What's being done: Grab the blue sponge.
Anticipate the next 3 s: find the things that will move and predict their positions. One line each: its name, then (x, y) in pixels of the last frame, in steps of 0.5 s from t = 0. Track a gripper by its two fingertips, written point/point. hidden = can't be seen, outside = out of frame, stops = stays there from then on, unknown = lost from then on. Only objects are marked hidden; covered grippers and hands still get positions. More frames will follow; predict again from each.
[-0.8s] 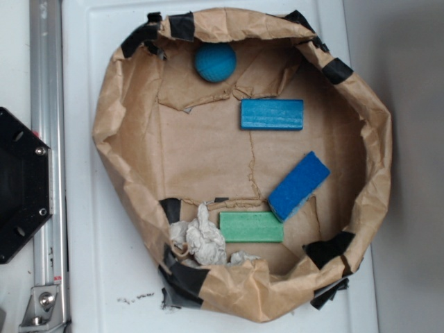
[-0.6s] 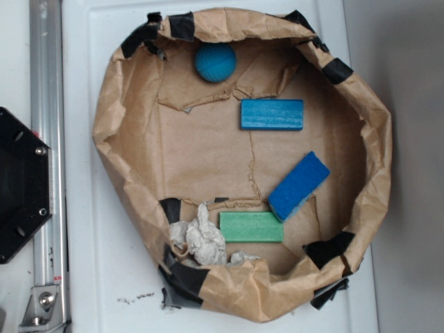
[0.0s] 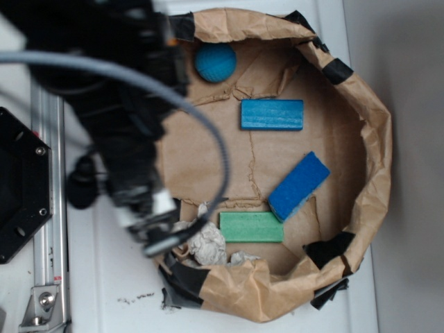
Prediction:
blue sponge: (299, 187) (299, 187) (299, 187) (294, 185) (279, 178) hidden hidden
black robot gripper: (97, 121)/(177, 87) (209, 142)/(275, 111) (273, 171)/(329, 139) (284, 171)/(322, 188) (268, 172)/(285, 189) (246, 151)/(274, 160) (232, 139)/(267, 142)

